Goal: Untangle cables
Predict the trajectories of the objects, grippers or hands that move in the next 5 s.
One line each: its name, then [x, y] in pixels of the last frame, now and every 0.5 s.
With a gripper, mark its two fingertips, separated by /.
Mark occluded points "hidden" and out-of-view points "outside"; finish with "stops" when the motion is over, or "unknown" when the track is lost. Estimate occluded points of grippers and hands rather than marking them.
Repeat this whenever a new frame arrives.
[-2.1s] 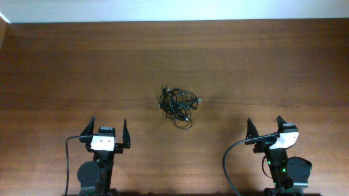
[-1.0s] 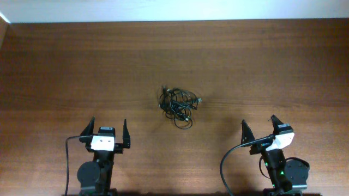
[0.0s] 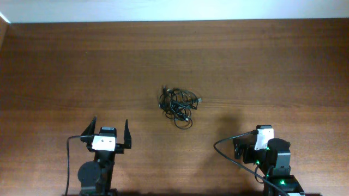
tangled black cables: [179, 106] [179, 106] [179, 106] [179, 106] [179, 106] [179, 106] [179, 107] [179, 108] [181, 101] [181, 87] [178, 63]
robot's left gripper: [96, 118]/[126, 121] [91, 112]/[123, 115] [98, 65]/[130, 78] [132, 68]/[149, 73] [154, 94]/[164, 91] [158, 89]/[169, 92] [161, 95]/[168, 98] [162, 96]/[169, 103] [166, 103]/[166, 103] [171, 71]/[171, 71] [169, 48]/[169, 48]
robot's right gripper: [235, 140]/[258, 139] [227, 125]/[248, 119] [232, 103]/[256, 92] [218, 98]/[231, 94] [225, 92]/[239, 96] [226, 91]/[240, 96] [227, 91]/[242, 96] [227, 91]/[242, 96] [227, 91]/[242, 96] [226, 91]/[243, 97] [225, 84]/[240, 88]

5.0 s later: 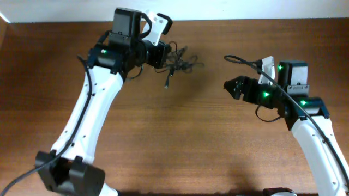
tangled black cables: [178, 63] [178, 53] [176, 52] [174, 54] [167, 54] [160, 54] [161, 57] [163, 64] [166, 60] [180, 59] [197, 59]
robot's left gripper: [169, 48]/[169, 48] [167, 36]/[167, 36] [168, 34]/[168, 34] [170, 35]/[170, 35] [185, 34]/[185, 34] [146, 32]/[146, 32] [150, 36]/[150, 36] [153, 43]/[153, 43] [157, 38]/[157, 38] [187, 24]/[187, 24] [181, 24]/[181, 24]
robot's right gripper: [225, 84]/[240, 88] [212, 74]/[230, 75] [209, 71]/[226, 74] [190, 58]/[205, 61] [185, 58]/[185, 59] [219, 76]/[219, 76] [214, 80]/[214, 80] [212, 80]/[212, 80] [206, 57]/[215, 61] [194, 52]/[202, 57] [209, 63]/[210, 63]

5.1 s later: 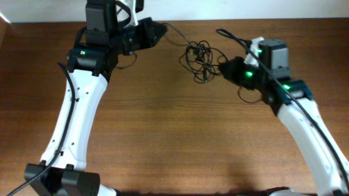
tangled black cables: [200, 59] [220, 88] [233, 104] [218, 97] [203, 78] [187, 59] [182, 52] [191, 60] [210, 70] [234, 84] [235, 87]
robot's left gripper: [164, 29]/[164, 29] [153, 49]/[154, 49] [165, 59]/[180, 64] [219, 83]/[228, 91] [226, 95]/[226, 95] [178, 40]/[178, 40] [168, 35]/[168, 35] [190, 44]/[190, 44] [139, 23]/[139, 23] [179, 37]/[190, 42] [230, 72]/[237, 79]
robot's right gripper: [222, 68]/[222, 68] [239, 90]/[239, 90] [242, 96]/[242, 96] [242, 96]/[242, 96] [242, 97]/[242, 97] [248, 83]/[249, 83] [227, 67]/[245, 76] [193, 60]/[209, 67] [236, 76]/[236, 76] [244, 83]/[245, 83] [243, 86]/[243, 86]

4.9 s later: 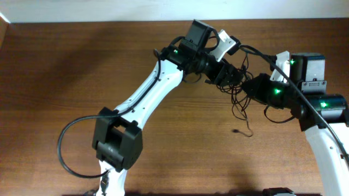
tangled black cables: [236, 87] [224, 81] [204, 71] [185, 61] [182, 55] [182, 50] [176, 44] [155, 79] [149, 85] [157, 80] [176, 68]
robot's left gripper: [229, 68]/[240, 78] [201, 50]/[201, 50] [169, 33]/[169, 33] [155, 30]/[155, 30] [177, 37]/[177, 37] [182, 40]/[182, 40] [183, 42]/[183, 42] [173, 42]/[174, 43] [141, 49]/[150, 49] [142, 87]/[147, 87] [172, 63]/[172, 63]
robot's right gripper: [243, 85]/[243, 85] [255, 93]/[256, 94] [261, 89]/[261, 89] [239, 67]/[252, 69] [191, 62]/[206, 59] [185, 44]/[189, 45] outside/[205, 3] [181, 43]/[191, 47] [219, 63]/[231, 71] [225, 71]/[240, 79] [216, 69]/[230, 75]

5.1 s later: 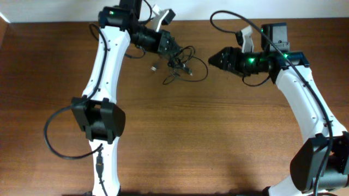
tangled black cables: [181, 64] [186, 67] [190, 62] [199, 68] [188, 77] [175, 85] [162, 91] [163, 92] [166, 89] [170, 85] [170, 89]
robot's left gripper: [180, 50]/[180, 50] [190, 49]/[190, 49] [171, 36]/[171, 36] [111, 32]/[111, 32] [159, 24]/[159, 24] [168, 49]/[192, 61] [151, 69]/[162, 73] [152, 84]/[162, 91] [162, 89]/[162, 89] [160, 75]/[167, 79] [163, 86]/[170, 92]
robot's right gripper: [210, 61]/[221, 65] [192, 59]/[204, 67] [207, 70]/[207, 70] [270, 71]/[270, 71] [270, 64]/[270, 64] [268, 62]/[271, 63] [268, 63]/[271, 64] [268, 64]/[271, 65] [267, 65]/[270, 66] [266, 65]/[270, 66] [258, 66]/[261, 67]

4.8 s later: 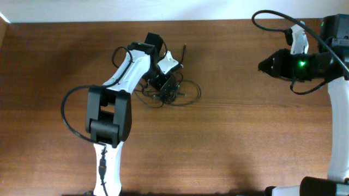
tangled black cables: [170, 89] [172, 69] [179, 42] [184, 45] [188, 45] [205, 57] [238, 91] [223, 97] [208, 103] stops
robot's left gripper: [162, 85]/[169, 91] [171, 84]/[171, 84] [186, 38]/[187, 38] [191, 37]/[191, 37] [187, 34]/[187, 34] [141, 29]/[142, 29] [144, 30]/[146, 31] [147, 31]/[150, 32] [193, 59]/[199, 63] [195, 79]/[205, 85] [198, 91]/[203, 94]
robot's right gripper: [259, 66]/[263, 67] [253, 67]/[257, 68] [203, 51]/[213, 51] [193, 37]/[197, 38] [209, 48]/[209, 48] [275, 52]/[275, 52] [226, 53]/[226, 53] [212, 66]/[238, 71] [263, 64]/[289, 78] stops

